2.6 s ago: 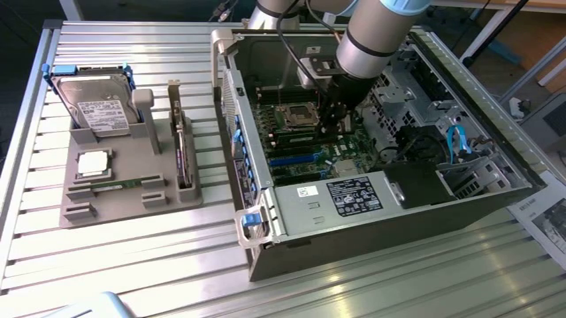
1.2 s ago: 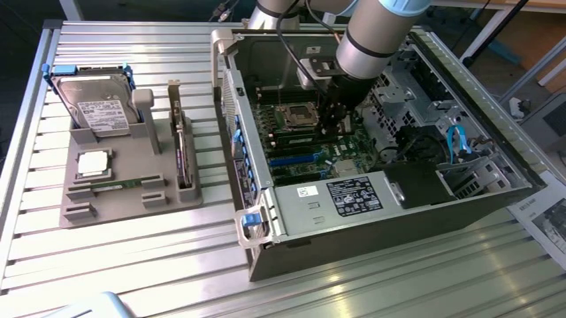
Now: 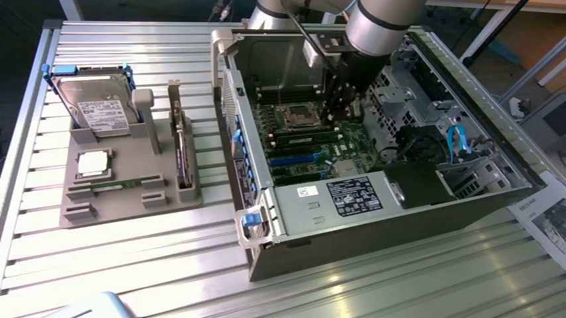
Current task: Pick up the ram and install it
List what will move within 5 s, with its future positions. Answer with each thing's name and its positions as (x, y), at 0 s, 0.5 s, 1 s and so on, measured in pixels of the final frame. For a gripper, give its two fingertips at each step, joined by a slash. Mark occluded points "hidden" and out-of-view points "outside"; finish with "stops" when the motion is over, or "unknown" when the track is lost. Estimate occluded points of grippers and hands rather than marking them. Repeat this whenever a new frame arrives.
black robot gripper: (324, 124)/(323, 121) (326, 118)/(326, 115) (329, 112)/(328, 109) (332, 106)/(331, 103) (335, 100)/(334, 97) (335, 99)/(334, 96) (336, 99)/(335, 96) (341, 99)/(340, 96) (346, 98)/(345, 96) (351, 98)/(350, 96) (356, 98)/(356, 95)

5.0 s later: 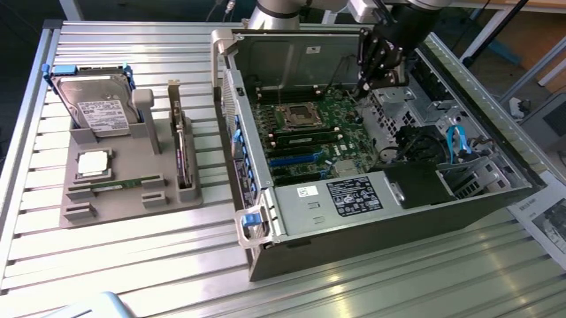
black robot gripper: (356, 98)/(356, 95) (356, 99)/(356, 97) (356, 101)/(356, 98) (356, 102)/(356, 100) (356, 104)/(355, 101) (355, 106)/(354, 104) (354, 109)/(353, 106) (353, 111)/(352, 108) (351, 113)/(350, 111) (350, 116)/(349, 113) (349, 118)/(348, 115)

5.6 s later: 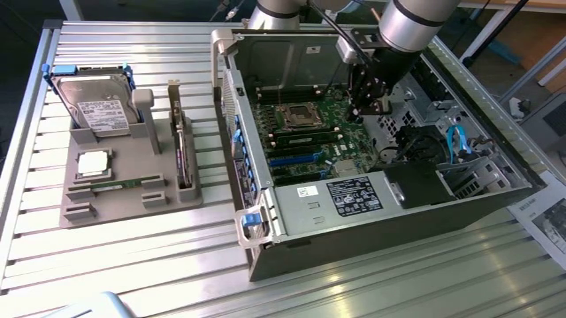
black robot gripper: (348, 120)/(347, 117) (347, 121)/(346, 119) (346, 123)/(345, 120) (345, 125)/(344, 122) (344, 126)/(343, 123) (343, 127)/(343, 125) (342, 129)/(341, 126) stops

